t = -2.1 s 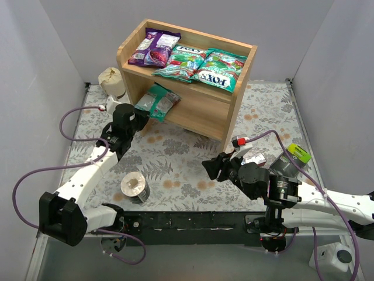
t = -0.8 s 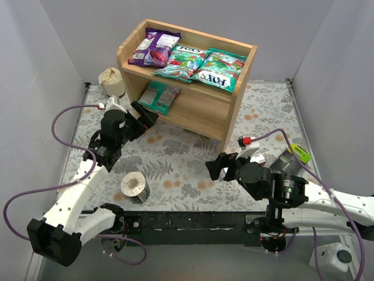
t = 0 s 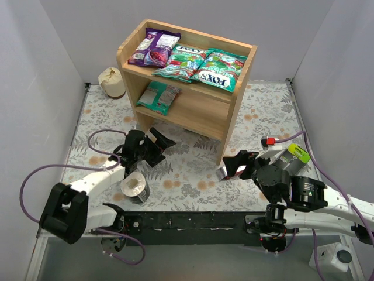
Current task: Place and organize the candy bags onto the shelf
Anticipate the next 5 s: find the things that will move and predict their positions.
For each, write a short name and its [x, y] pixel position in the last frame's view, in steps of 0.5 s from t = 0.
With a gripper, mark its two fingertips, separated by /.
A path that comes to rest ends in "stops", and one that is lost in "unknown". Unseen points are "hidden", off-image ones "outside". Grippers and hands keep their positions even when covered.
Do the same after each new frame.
green and yellow candy bag: hidden hidden hidden hidden hidden hidden hidden [191, 139] [187, 146] [184, 150] [183, 150]
robot's left gripper: [165, 157]/[175, 143] [178, 149]/[186, 135] [191, 140]/[196, 132] [196, 135]/[200, 129] [197, 134]/[199, 132] [197, 134]/[200, 130] [194, 135]/[195, 135] [178, 152]/[179, 151] [167, 172]/[178, 162] [160, 146]/[171, 140] [167, 141]/[176, 138]
robot's right gripper: [224, 157]/[243, 156] [224, 155]/[241, 154] [226, 154]/[242, 153] [228, 153]/[243, 153] [231, 154]/[246, 154] [234, 156]/[248, 155] [235, 156]/[249, 156] [231, 156]/[245, 156] [226, 155]/[241, 155] [222, 155]/[237, 154] [223, 156]/[238, 155]

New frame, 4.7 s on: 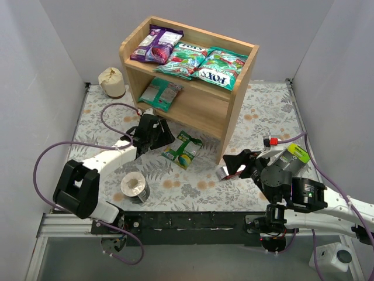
green and yellow candy bag: [183, 150] [183, 150] [183, 150] [183, 150] [183, 153] [179, 150] [177, 135] [186, 117] [192, 107] stops
robot's left gripper: [164, 143]/[174, 140] [165, 155]/[175, 152] [165, 150]/[176, 147] [168, 148]/[176, 146] [173, 150]/[173, 150] [170, 141]/[171, 141] [171, 129]/[171, 129] [177, 108]/[177, 108] [184, 96]/[185, 96] [179, 97]/[181, 96] [172, 101]/[186, 93]

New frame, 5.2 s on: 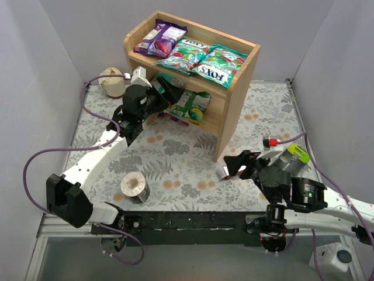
robot's left gripper: [167, 98]/[183, 90] [186, 112]/[198, 107] [184, 112]/[195, 107] [180, 106]/[190, 101] [178, 105]/[193, 99] [166, 109]/[184, 105] [149, 143]/[166, 134] [150, 146]/[163, 132] [162, 140]/[169, 126] [179, 131]/[185, 121] [185, 129]/[189, 121]
robot's right gripper: [225, 157]/[240, 156] [225, 157]/[240, 156] [226, 158]/[241, 157] [227, 157]/[242, 157] [227, 158]/[242, 157] [226, 158]/[245, 158] [227, 159]/[245, 158] [228, 160]/[247, 159] [228, 160]/[247, 159] [232, 159]/[250, 160] [234, 160]/[252, 160]

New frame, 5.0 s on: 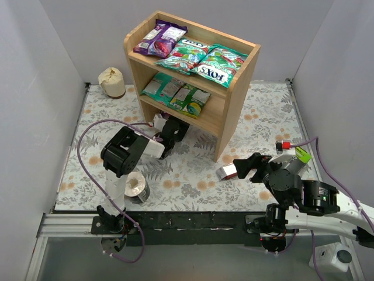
purple Fox's berries candy bag: [177, 112] [177, 112] [177, 112] [179, 121] [185, 145] [184, 151] [185, 152] [192, 148] [194, 146] [196, 146] [193, 148]
robot's left gripper: [184, 129]/[188, 122] [183, 125]/[187, 119] [186, 122]/[186, 122] [185, 130]/[185, 129] [185, 159]/[185, 159] [170, 169]/[182, 159] [171, 161]/[178, 151] [178, 153]/[185, 142] [172, 149]/[181, 138] [179, 143]/[184, 137] [182, 142]/[182, 142]
robot's right gripper: [234, 160]/[252, 160] [239, 159]/[257, 160] [244, 158]/[261, 159] [244, 158]/[261, 159] [236, 158]/[253, 159] stops

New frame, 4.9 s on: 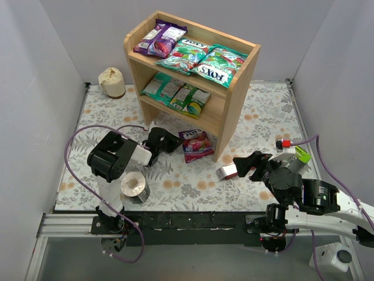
purple Fox's berries candy bag: [196, 145] [184, 156] [182, 148] [185, 136] [190, 137] [191, 144] [191, 149] [197, 151] [195, 153] [191, 140] [193, 122]
robot's left gripper: [182, 142]/[183, 141] [171, 150]/[171, 149] [171, 137]/[171, 137] [181, 124]/[181, 124] [182, 127]/[182, 127] [178, 135]/[178, 136] [181, 137]/[181, 137] [183, 139]/[183, 148] [187, 152]/[185, 159] [188, 142]/[189, 143] [189, 124]/[191, 124]
robot's right gripper: [234, 158]/[251, 158] [231, 159]/[247, 159] [219, 162]/[238, 158] [198, 167]/[213, 152] [195, 163]/[209, 144] [190, 163]/[203, 140] [187, 158]/[188, 156] [194, 160]/[195, 157] [189, 164]/[190, 161] [201, 157]/[211, 146] [211, 153]/[223, 144]

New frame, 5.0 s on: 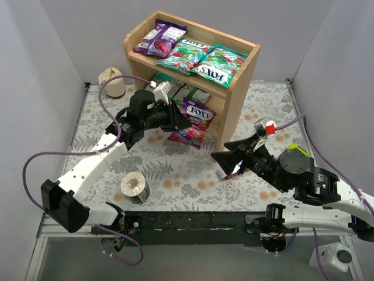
purple Fox's berries candy bag: [193, 122] [202, 111] [203, 114] [205, 111] [206, 108] [209, 107] [209, 106] [206, 109] stops
robot's left gripper: [190, 124]/[191, 124] [199, 112]/[201, 112] [200, 115]/[202, 115] [201, 112]/[203, 111] [201, 108]/[202, 106] [208, 105]/[210, 102] [208, 105]/[211, 102] [201, 111]/[211, 102] [192, 109]/[204, 101] [197, 110]/[198, 109] [201, 108]/[209, 104]
robot's right gripper: [211, 153]/[223, 144] [210, 160]/[220, 150] [211, 165]/[221, 154] [211, 166]/[220, 156] [211, 166]/[220, 157] [211, 166]/[219, 157] [210, 168]/[218, 159] stops

